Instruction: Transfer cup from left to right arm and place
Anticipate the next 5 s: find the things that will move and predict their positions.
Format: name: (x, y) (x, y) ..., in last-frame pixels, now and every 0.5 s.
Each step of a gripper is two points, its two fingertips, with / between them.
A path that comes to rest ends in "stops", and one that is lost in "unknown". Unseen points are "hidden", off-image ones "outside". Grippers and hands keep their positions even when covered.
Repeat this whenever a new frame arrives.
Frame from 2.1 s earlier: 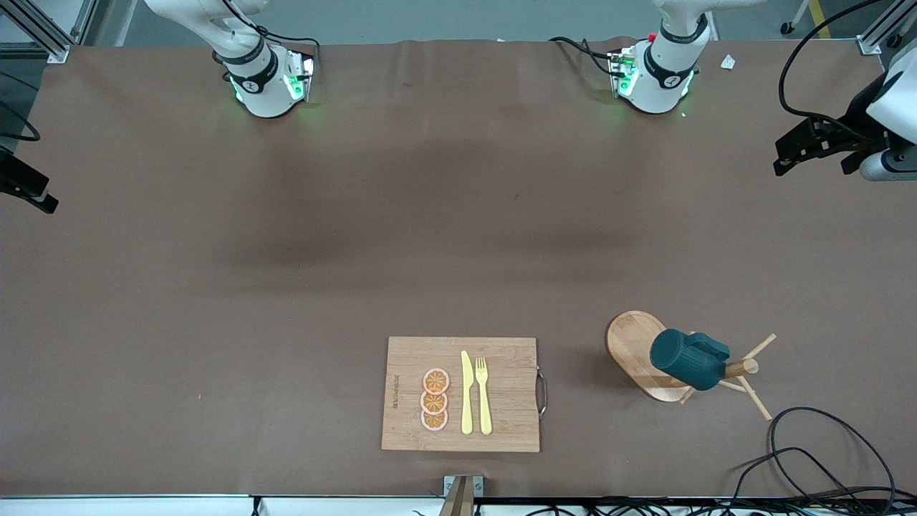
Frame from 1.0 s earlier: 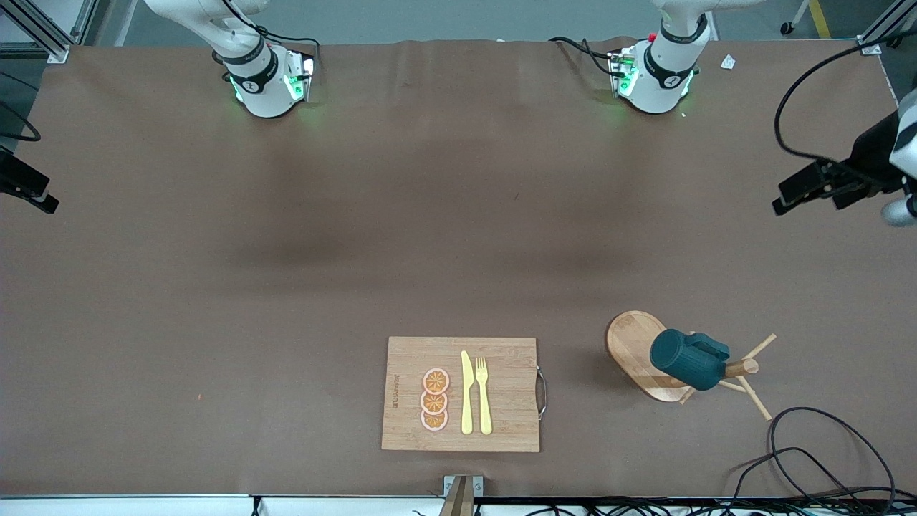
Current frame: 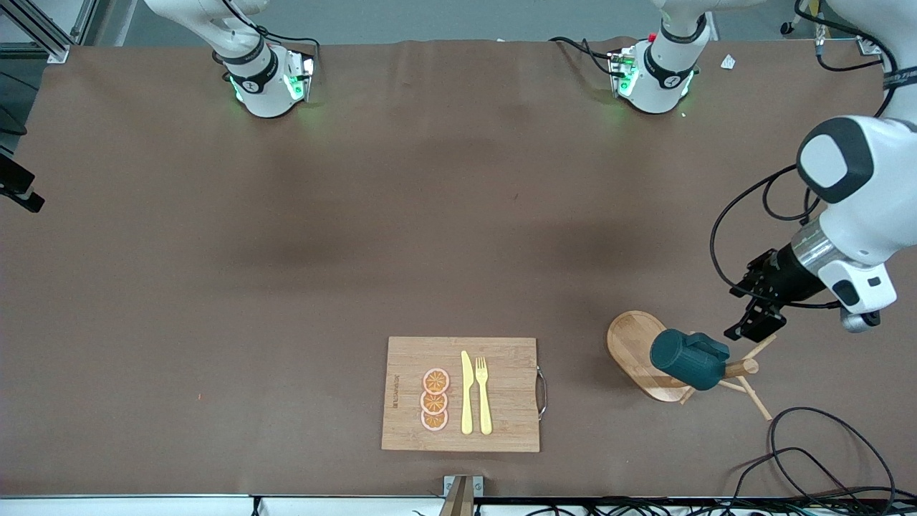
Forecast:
dark teal cup: (689, 358) (689, 358) (689, 358) (689, 358) (689, 358) (689, 358) (675, 351) (652, 338) (629, 326) (559, 311) (490, 288)
robot's left gripper: (729, 337)/(733, 297) (706, 354)/(705, 312) (707, 365)/(705, 323) (696, 370)/(692, 327) (693, 376)/(689, 333) (686, 381)/(680, 338) (682, 379)/(677, 341) (682, 379)/(677, 342) (655, 350)/(657, 313) (528, 310)/(552, 283) (458, 285)/(490, 268)

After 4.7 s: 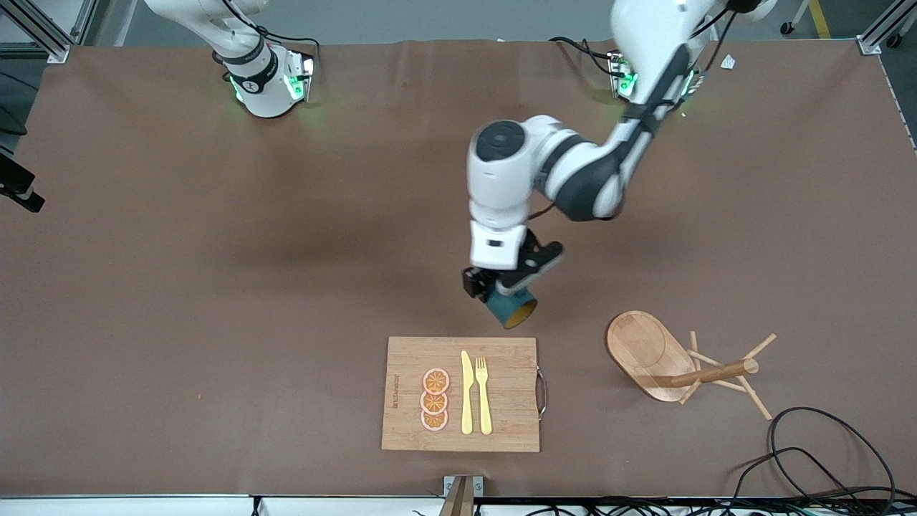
dark teal cup: (509, 302) (473, 275) (466, 271) (459, 266) (453, 262) stops
robot's left gripper: (484, 298)/(514, 278) (451, 273)/(483, 258) (440, 271)/(471, 260) (436, 266)/(468, 258) (429, 227)/(462, 215) (422, 188)/(453, 168) (475, 186)/(510, 155) (587, 221)/(628, 186) (722, 251)/(770, 221) (791, 217)/(852, 204) (787, 163)/(851, 156)
robot's right gripper: outside/(38, 207) outside/(38, 207) outside/(38, 207) outside/(39, 207) (15, 217)/(78, 217) (129, 235)/(180, 234) (186, 261)/(230, 262) (328, 242)/(366, 254) (421, 254)/(453, 278) (442, 258)/(469, 283) (454, 269)/(462, 275)

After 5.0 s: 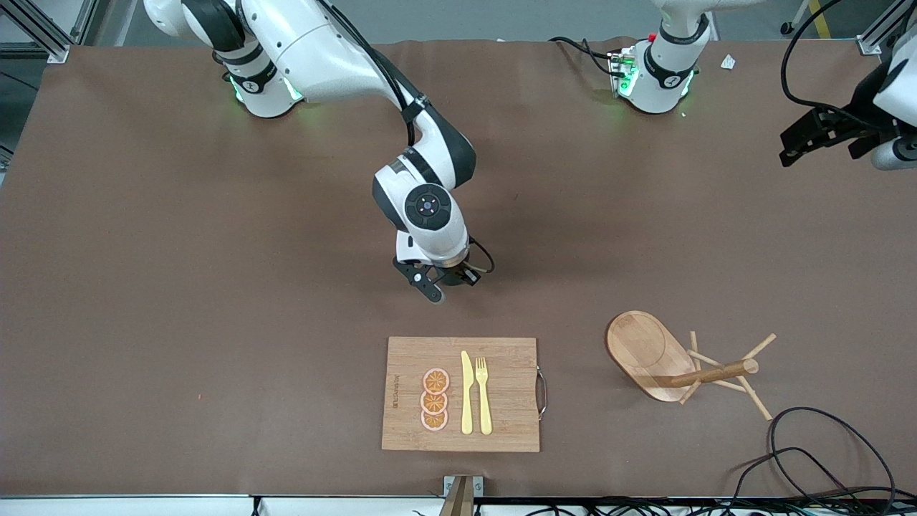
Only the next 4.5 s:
dark teal cup: (453, 262) (433, 274) (315, 326) (222, 353) (191, 353) stops
robot's left gripper: (786, 162)/(850, 154) (789, 156)/(852, 148) (788, 159)/(852, 151) (775, 169)/(836, 163) (771, 168)/(832, 163) (767, 167)/(828, 162) (769, 166)/(830, 161) (772, 162)/(835, 157) stops
robot's right gripper: (455, 269)/(461, 275) (435, 278)/(437, 279) (322, 325)/(324, 325) (222, 355)/(224, 355) (198, 348)/(199, 348) (163, 357)/(185, 357) (70, 340)/(125, 337) (27, 269)/(85, 271) outside/(54, 216) outside/(53, 201)

